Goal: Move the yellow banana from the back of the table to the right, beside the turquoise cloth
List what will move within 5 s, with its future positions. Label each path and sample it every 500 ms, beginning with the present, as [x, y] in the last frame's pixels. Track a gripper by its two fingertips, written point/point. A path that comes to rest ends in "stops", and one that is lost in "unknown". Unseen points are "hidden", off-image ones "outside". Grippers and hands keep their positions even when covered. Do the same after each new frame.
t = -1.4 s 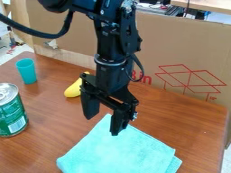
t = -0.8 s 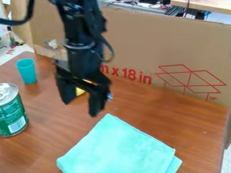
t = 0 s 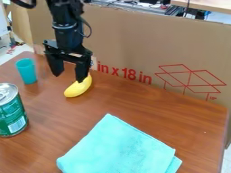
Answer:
yellow banana: [79, 87] [79, 87] [80, 87] [80, 88] [79, 89] [99, 78] [135, 83] [152, 100] [162, 116] [165, 118] [164, 117]
black robot gripper: [57, 76]/[80, 82] [62, 81]/[84, 87] [66, 88]/[87, 93] [69, 94]/[88, 98] [71, 94]/[86, 98] [91, 85]/[107, 88] [127, 91]/[144, 95] [143, 107]/[161, 113] [153, 122]/[171, 128] [153, 124]/[175, 130] [149, 120]/[175, 128]

